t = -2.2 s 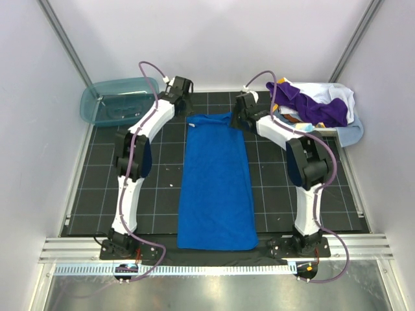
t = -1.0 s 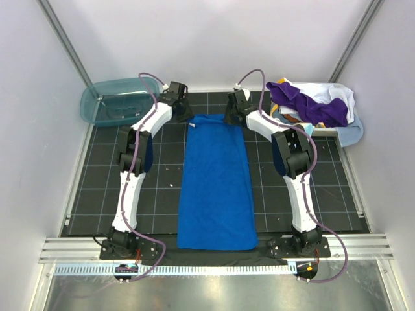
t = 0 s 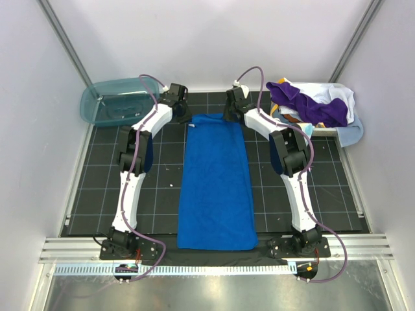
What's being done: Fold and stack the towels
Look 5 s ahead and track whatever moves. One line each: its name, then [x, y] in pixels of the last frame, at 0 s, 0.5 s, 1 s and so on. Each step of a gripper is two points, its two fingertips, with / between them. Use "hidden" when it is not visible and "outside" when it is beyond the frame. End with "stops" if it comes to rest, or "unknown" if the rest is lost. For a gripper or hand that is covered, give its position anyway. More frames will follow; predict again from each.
blue towel: [216, 185] [215, 182] [215, 177] [215, 173] [214, 165] [214, 159] [215, 156] [215, 159] [215, 165] [215, 173] [215, 177]
robot's left gripper: [190, 121]/[191, 121] [188, 107]/[188, 107] [187, 95]/[188, 95] [187, 93]/[188, 93] [187, 86]/[187, 86] [188, 81]/[188, 81] [188, 76]/[188, 76] [189, 87]/[189, 87] [185, 94]/[185, 94] [185, 123]/[185, 123] [183, 135]/[183, 135]
robot's right gripper: [224, 117]/[229, 118] [229, 111]/[230, 111] [239, 102]/[240, 102] [243, 93]/[244, 93] [245, 85]/[245, 84] [248, 81]/[249, 81] [248, 77]/[248, 77] [247, 87]/[248, 87] [247, 100]/[248, 100] [245, 132]/[246, 132] [248, 139]/[249, 139]

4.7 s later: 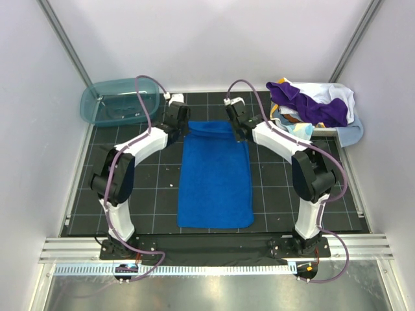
robot's left gripper: [184, 129]/[184, 129] [183, 134]/[183, 134] [181, 158]/[186, 158] [182, 156]/[187, 155] [179, 164]/[191, 159] [181, 164]/[191, 157] [183, 164]/[188, 159] [185, 165]/[185, 165] [183, 170]/[183, 170] [181, 178]/[181, 178] [181, 181]/[181, 181]
robot's right gripper: [242, 136]/[243, 136] [251, 136]/[252, 136] [255, 160]/[262, 158] [241, 155]/[249, 156] [229, 147]/[238, 148] [228, 147]/[236, 149] [233, 152]/[234, 152] [240, 156]/[241, 156] [240, 170]/[249, 172] [245, 173]/[255, 176] [243, 183]/[252, 187]

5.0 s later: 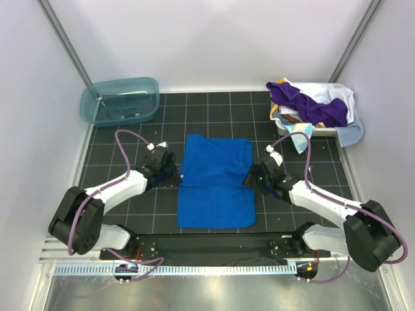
blue towel: [217, 183] [217, 183] [217, 183] [217, 183] [217, 183] [217, 183] [217, 179] [217, 160] [217, 154] [216, 146] [216, 146]
robot's left gripper: [181, 181]/[181, 181] [181, 181]/[181, 181] [181, 181]/[181, 181] [181, 181]/[181, 181] [181, 181]/[181, 181] [181, 179]/[181, 179] [184, 129]/[184, 129] [183, 82]/[183, 82] [183, 77]/[183, 77] [184, 71]/[184, 71] [182, 74]/[182, 74]
robot's right gripper: [243, 183]/[252, 187] [240, 185]/[248, 190] [241, 181]/[246, 186] [242, 183]/[246, 188] [243, 184]/[246, 189] [244, 183]/[245, 184] [253, 137]/[253, 138] [253, 90]/[253, 90] [252, 79]/[253, 79] [253, 71]/[253, 71] [250, 75]/[251, 75]

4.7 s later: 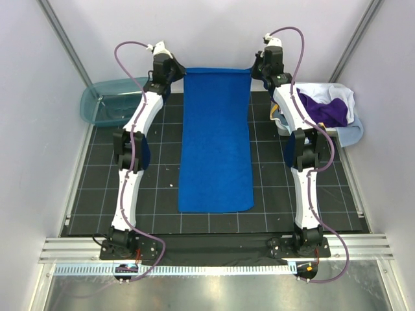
blue towel: [216, 142] [216, 148] [216, 155] [216, 164] [216, 168] [216, 169] stops
robot's left gripper: [183, 67]/[183, 67] [181, 79]/[181, 79] [179, 98]/[179, 98] [180, 126]/[180, 126] [177, 137]/[177, 137] [180, 144]/[180, 144] [179, 152]/[179, 152] [176, 156]/[176, 156] [177, 174]/[177, 174] [177, 169]/[177, 169] [177, 176]/[177, 176]
robot's right gripper: [252, 69]/[252, 69] [250, 83]/[250, 83] [252, 98]/[253, 98] [252, 130]/[253, 130] [253, 142]/[253, 143] [253, 152]/[253, 152] [254, 162]/[255, 162] [254, 163]/[254, 163] [253, 179]/[253, 179] [254, 171]/[255, 171] [255, 179]/[256, 179]

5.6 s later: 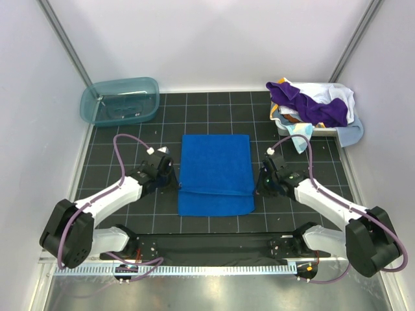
robot's left gripper: [179, 187]/[179, 187] [179, 171]/[179, 171] [177, 176]/[177, 176] [177, 191]/[177, 191] [178, 187]/[178, 187] [179, 163]/[179, 163] [176, 161]/[176, 161] [175, 176]/[175, 176] [176, 193]/[176, 193] [177, 181]/[177, 181] [177, 195]/[177, 195]
robot's right gripper: [254, 193]/[255, 193] [254, 173]/[254, 174] [257, 179]/[257, 180] [254, 200]/[255, 200] [253, 194]/[253, 194] [253, 161]/[253, 161] [257, 161]/[257, 161] [257, 180]/[258, 180] [255, 198]/[255, 199] [257, 171]/[257, 171] [258, 197]/[258, 197]

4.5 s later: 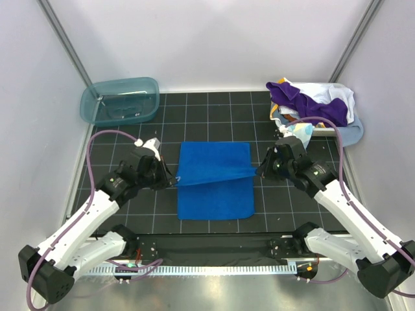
robot's left gripper: [176, 181]/[176, 181] [177, 195]/[177, 195] [178, 204]/[178, 204] [179, 208]/[179, 208] [177, 211]/[179, 210] [179, 203]/[181, 202] [191, 217]/[191, 217] [186, 218]/[186, 218] [185, 170]/[189, 168] [171, 151]/[179, 149] [177, 148]/[184, 147]
robot's right gripper: [257, 172]/[258, 172] [258, 198]/[258, 199] [256, 208]/[257, 209] [256, 209]/[257, 209] [256, 211]/[261, 212] [256, 201]/[260, 202] [251, 210]/[255, 211] [255, 210]/[260, 213] [250, 170]/[257, 172] [248, 150]/[257, 152] [244, 145]/[252, 146]

